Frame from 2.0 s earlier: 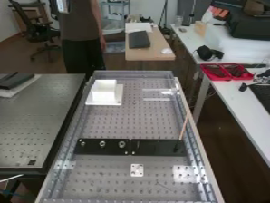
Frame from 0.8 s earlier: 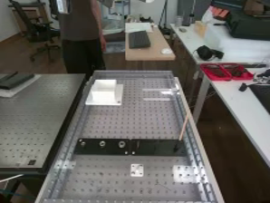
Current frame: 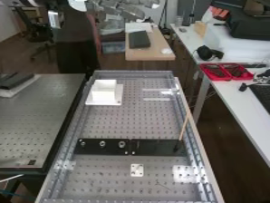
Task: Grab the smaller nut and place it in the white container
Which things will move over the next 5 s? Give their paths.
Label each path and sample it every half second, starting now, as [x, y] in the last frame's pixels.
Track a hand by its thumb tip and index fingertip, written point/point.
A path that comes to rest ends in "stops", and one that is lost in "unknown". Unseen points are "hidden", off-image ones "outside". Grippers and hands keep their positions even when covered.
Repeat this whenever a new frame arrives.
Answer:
five-fingered robot hand: [116, 11]/[153, 3] [105, 31]/[140, 25] [95, 52]/[126, 47] [84, 73]/[113, 69] [84, 83]/[108, 84] [84, 103]/[105, 108] [86, 113]/[105, 115] [85, 121]/[101, 123] [84, 130]/[97, 131] [84, 135]/[93, 135] [83, 138]/[91, 138]
human hand, black glove on the left: outside outside outside [69, 11]/[77, 12] [69, 18]/[78, 18] [67, 26]/[77, 26] [68, 33]/[78, 32] [68, 37]/[78, 36] [68, 41]/[77, 40] [69, 43]/[77, 42] [69, 45]/[75, 44]
human hand, bare on the right: [99, 51]/[99, 55] outside outside outside outside outside outside [75, 45]/[76, 49] stops

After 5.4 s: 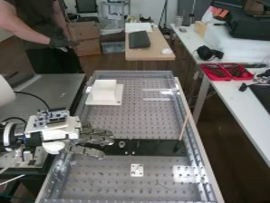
five-fingered robot hand: [82, 140]/[90, 140] [81, 143]/[88, 141] [81, 144]/[87, 142] stops

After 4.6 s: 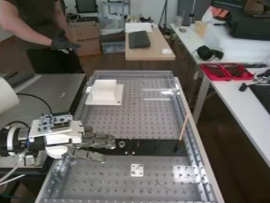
small metal nut: hidden hidden hidden hidden [81, 140] [86, 114] [91, 96] [95, 81] [101, 82] [101, 84] [102, 88]
five-fingered robot hand: [81, 145]/[85, 143] [81, 145]/[85, 143] [81, 145]/[85, 143] [81, 144]/[85, 143] [79, 140]/[83, 139] [84, 113]/[89, 112] [89, 95]/[93, 94] [93, 81]/[97, 79] [99, 81]/[103, 80] [98, 83]/[104, 82] [99, 78]/[115, 75]
human hand, black glove on the left: [70, 50]/[74, 49] [70, 50]/[74, 49] [70, 50]/[74, 49] [70, 48]/[74, 47] [70, 41]/[74, 41] [74, 30]/[78, 29] [80, 26]/[84, 25] [87, 25]/[91, 24] [88, 27]/[92, 26] [88, 27]/[94, 25] [88, 12]/[96, 9]
human hand, bare on the right: [76, 46]/[77, 51] [76, 47]/[78, 52] [76, 47]/[78, 52] [75, 46]/[76, 51] outside outside outside outside outside outside [94, 43]/[94, 48]

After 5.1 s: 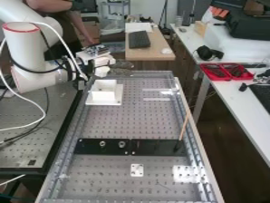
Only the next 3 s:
five-fingered robot hand: [100, 77]/[117, 74] [113, 50]/[146, 44] [121, 43]/[163, 35] [125, 41]/[170, 35] [126, 35]/[171, 30] [122, 33]/[168, 27] [120, 31]/[165, 26]
human hand, bare on the right: [94, 43]/[94, 48] outside outside outside outside [100, 50]/[100, 54] [102, 50]/[101, 54]

